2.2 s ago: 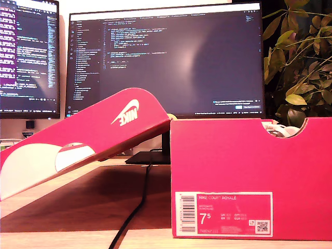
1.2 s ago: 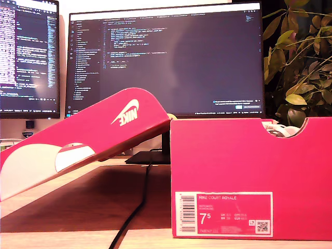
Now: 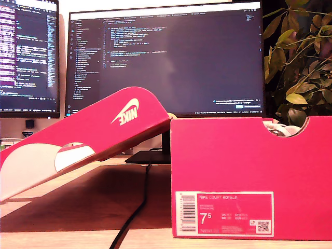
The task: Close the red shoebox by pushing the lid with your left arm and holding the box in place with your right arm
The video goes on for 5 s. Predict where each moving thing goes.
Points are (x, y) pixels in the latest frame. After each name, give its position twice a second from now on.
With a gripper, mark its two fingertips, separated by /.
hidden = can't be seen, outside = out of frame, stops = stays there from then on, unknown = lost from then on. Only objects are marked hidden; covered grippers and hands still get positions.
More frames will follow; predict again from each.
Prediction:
red Nike shoebox: (208, 166) (208, 166) (208, 166) (206, 161) (205, 148) (203, 144) (208, 147) (214, 150) (215, 151) (222, 152) (233, 174)
left gripper: outside outside (15, 179)/(4, 182) (18, 166)/(7, 169) (22, 123)/(9, 127) (35, 68)/(23, 71) (63, 38)/(54, 37) (93, 13)/(88, 9) (116, 1)/(111, 0) outside outside
right gripper: outside (312, 153)/(326, 156) (299, 157)/(315, 161) (291, 162)/(308, 166) (288, 163)/(305, 167) (288, 163)/(305, 167) (278, 161)/(296, 165) (267, 157)/(284, 162) (262, 156)/(280, 160) (262, 155)/(280, 159) outside

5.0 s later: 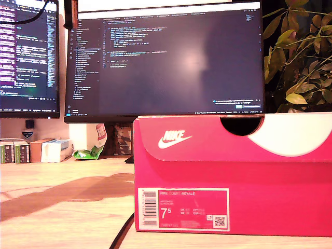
left gripper: outside outside outside outside (119, 11)/(115, 16) (96, 6)/(93, 11) outside (36, 12)/(34, 17) (39, 15)/(36, 19) stops
right gripper: outside outside (260, 130)/(272, 134) (268, 136)/(279, 140) (271, 94)/(284, 98) outside outside outside outside outside outside

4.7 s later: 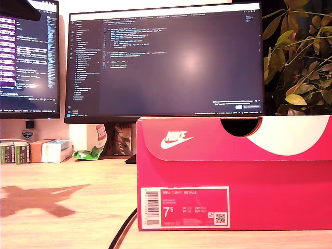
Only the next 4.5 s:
left gripper: (41, 15)/(38, 20) (41, 15)/(38, 20) (40, 21)/(37, 26) (38, 28)/(35, 32) (36, 33)/(33, 37) outside outside outside outside outside

